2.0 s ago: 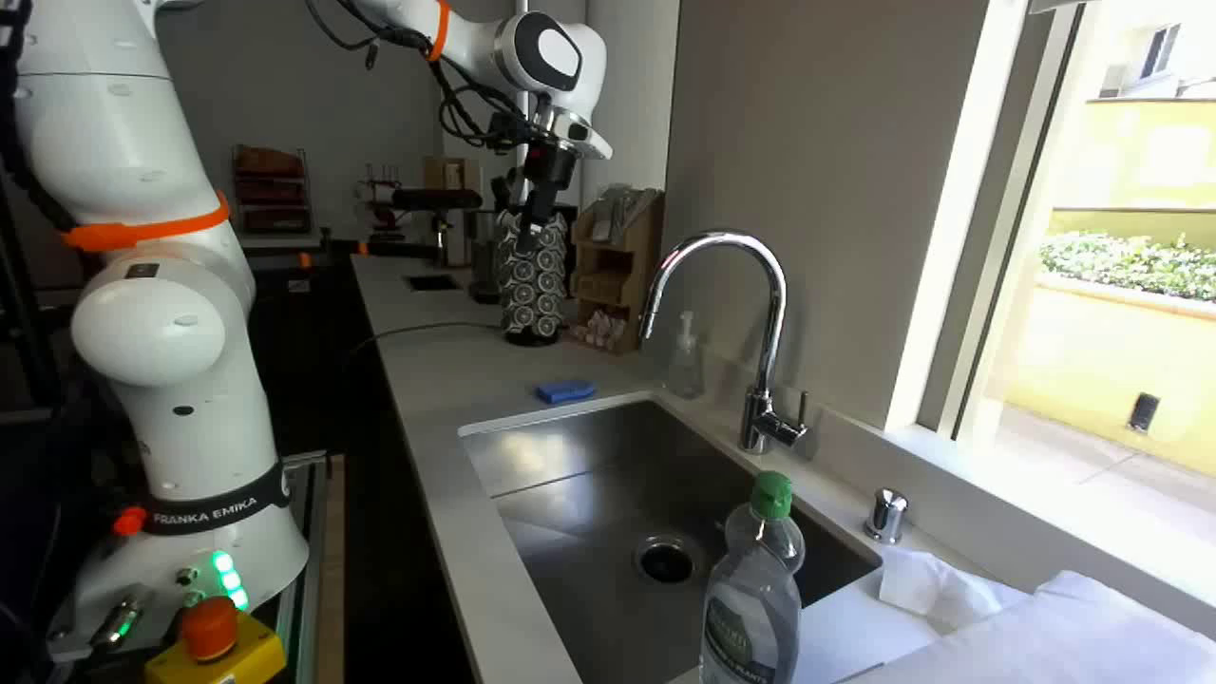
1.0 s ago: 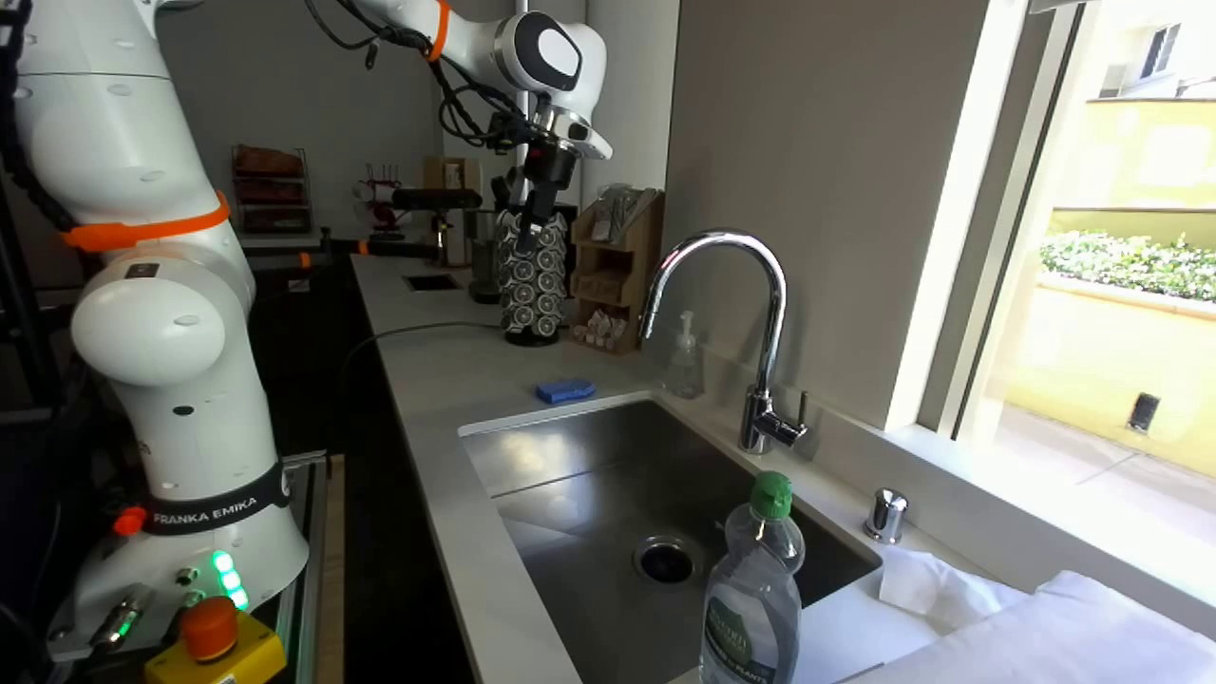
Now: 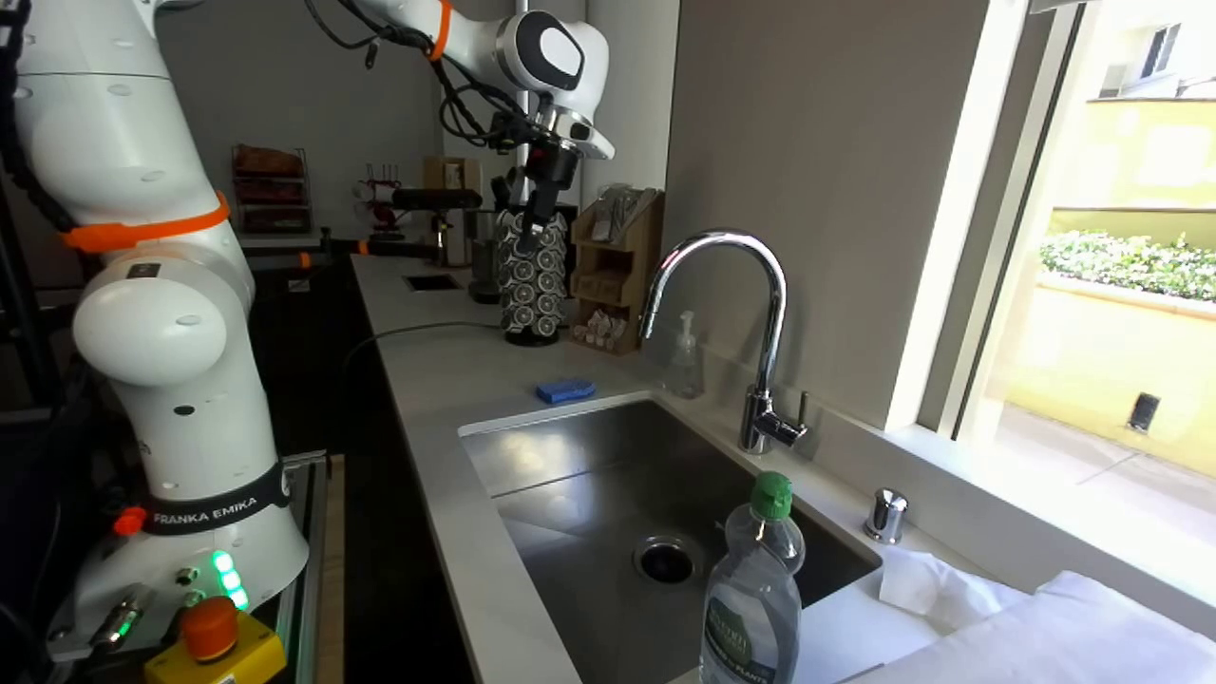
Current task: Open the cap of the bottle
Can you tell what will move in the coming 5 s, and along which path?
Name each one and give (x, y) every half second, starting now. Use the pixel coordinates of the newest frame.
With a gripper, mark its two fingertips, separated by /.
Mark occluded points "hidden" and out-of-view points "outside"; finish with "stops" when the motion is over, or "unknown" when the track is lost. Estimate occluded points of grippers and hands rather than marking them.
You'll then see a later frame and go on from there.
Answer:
gripper: (532, 251)/(525, 254) (544, 243)/(547, 247) (560, 224)/(575, 231) (558, 227)/(573, 234) (586, 231)/(603, 233) (625, 241)/(629, 232) (643, 267)/(641, 250) (645, 284)/(648, 263) (654, 285)/(641, 266) (687, 318)/(642, 297) (738, 358)/(675, 342)

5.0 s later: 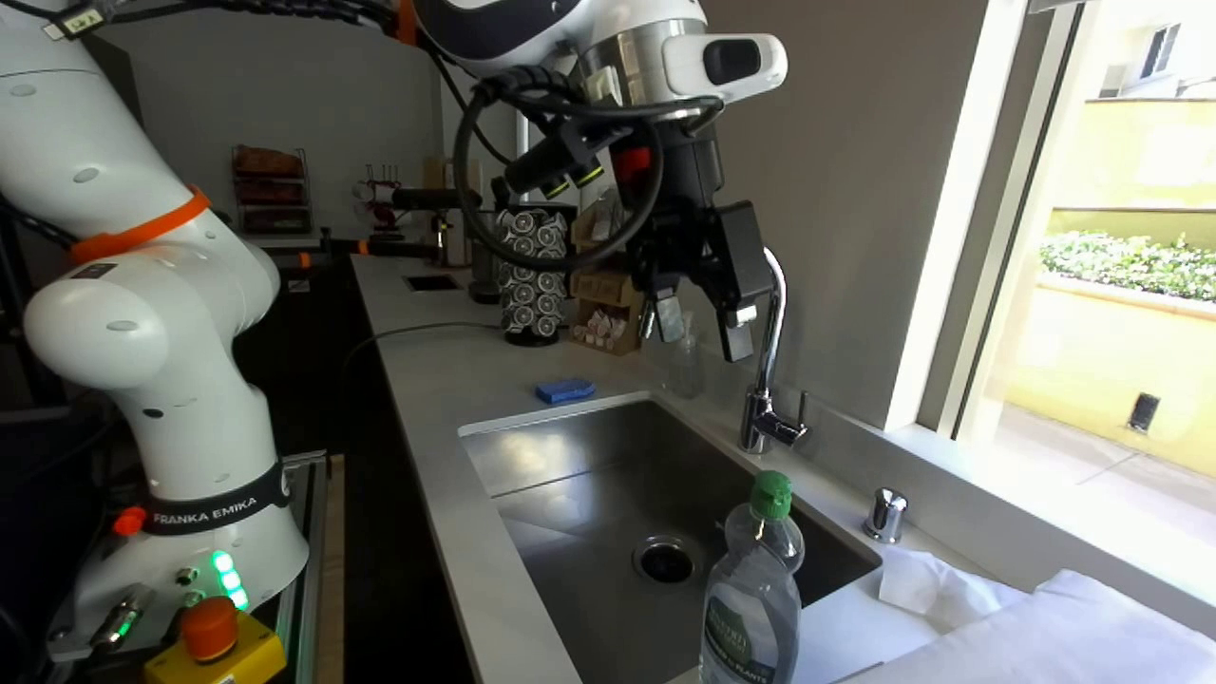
gripper: (738, 358)/(675, 342) (736, 411)/(670, 390) (752, 421)/(681, 402) (796, 466)/(714, 453) (811, 479)/(730, 465) (824, 486)/(743, 471) (826, 492)/(750, 477) (826, 495)/(751, 480) (827, 498)/(754, 484) (837, 491)/(762, 479) (840, 487)/(768, 475)

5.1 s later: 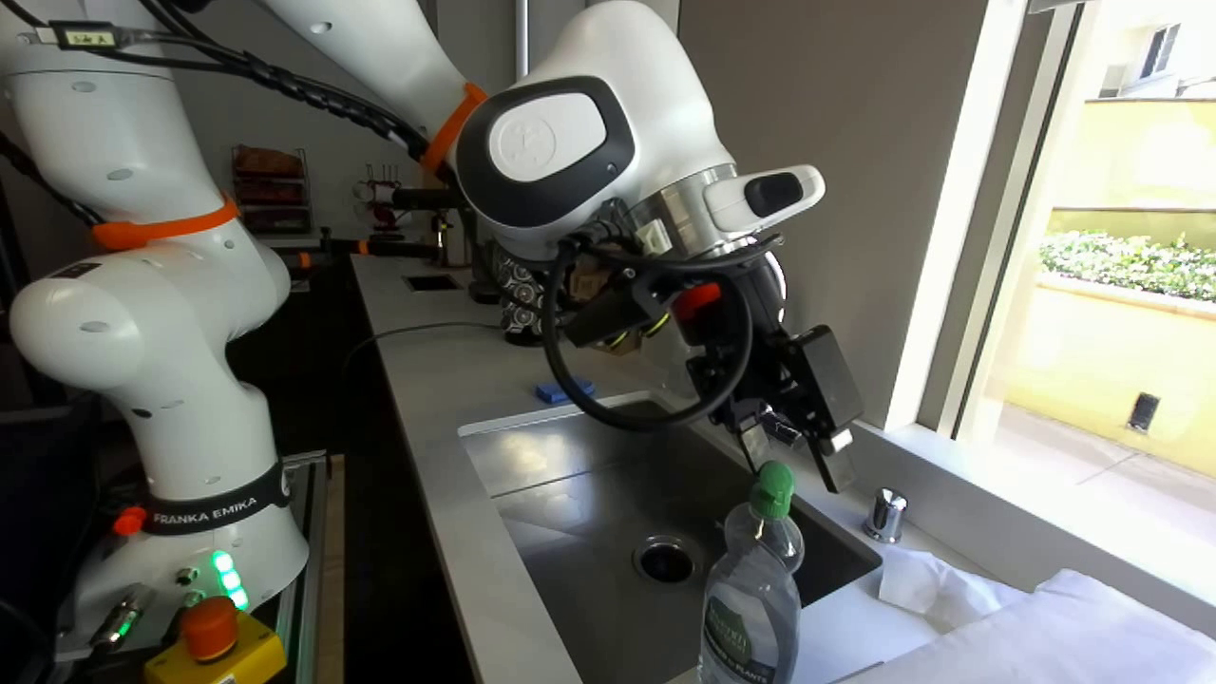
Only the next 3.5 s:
gripper: (842, 485)/(769, 473) (846, 474)/(775, 465) (847, 485)/(775, 473) (848, 487)/(776, 474) (854, 461)/(771, 449) (826, 458)/(757, 434) (786, 459)/(730, 425) (759, 437)/(708, 404)

